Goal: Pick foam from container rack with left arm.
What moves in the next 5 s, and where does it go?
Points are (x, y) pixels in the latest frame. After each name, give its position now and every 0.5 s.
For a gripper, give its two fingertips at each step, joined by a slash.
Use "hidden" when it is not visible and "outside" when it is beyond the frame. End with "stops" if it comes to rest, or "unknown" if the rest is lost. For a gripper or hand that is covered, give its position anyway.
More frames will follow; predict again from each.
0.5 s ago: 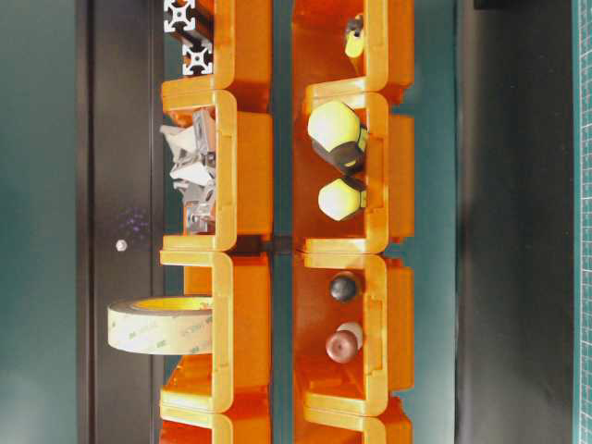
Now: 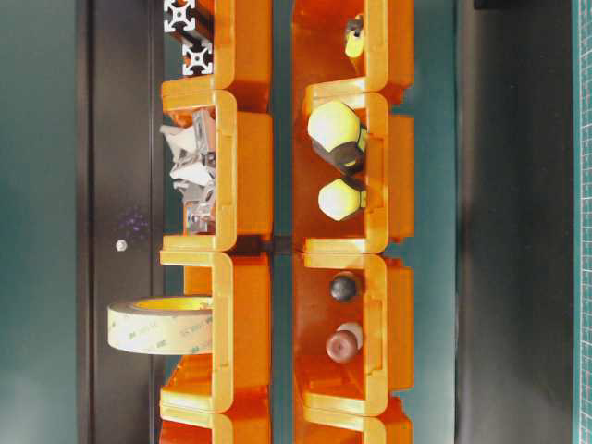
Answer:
roll of foam tape: (168, 325) (168, 325) (168, 325) (168, 323) (168, 321) (168, 319) (122, 325) (65, 333) (242, 328) (474, 319) hidden
black robot gripper: outside outside (80, 396)/(116, 442) (92, 364)/(123, 411) (105, 326)/(131, 371) (119, 287)/(140, 331) (128, 279)/(142, 320) (137, 278)/(143, 315) (312, 332)/(327, 367) (525, 399)/(555, 432) (506, 372)/(506, 383)

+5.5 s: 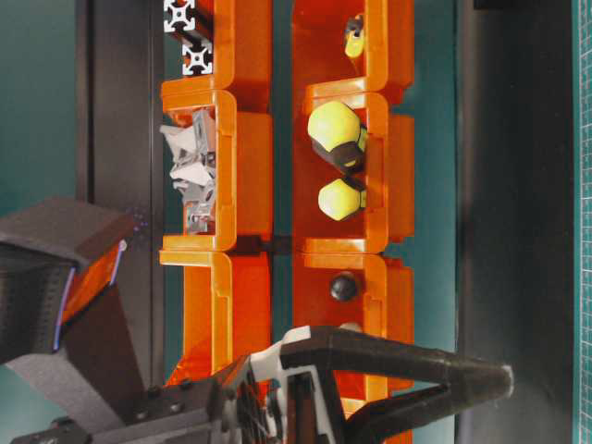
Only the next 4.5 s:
black robot gripper: (511, 375)/(511, 387) (248, 416)/(250, 428) outside outside outside outside outside outside outside outside

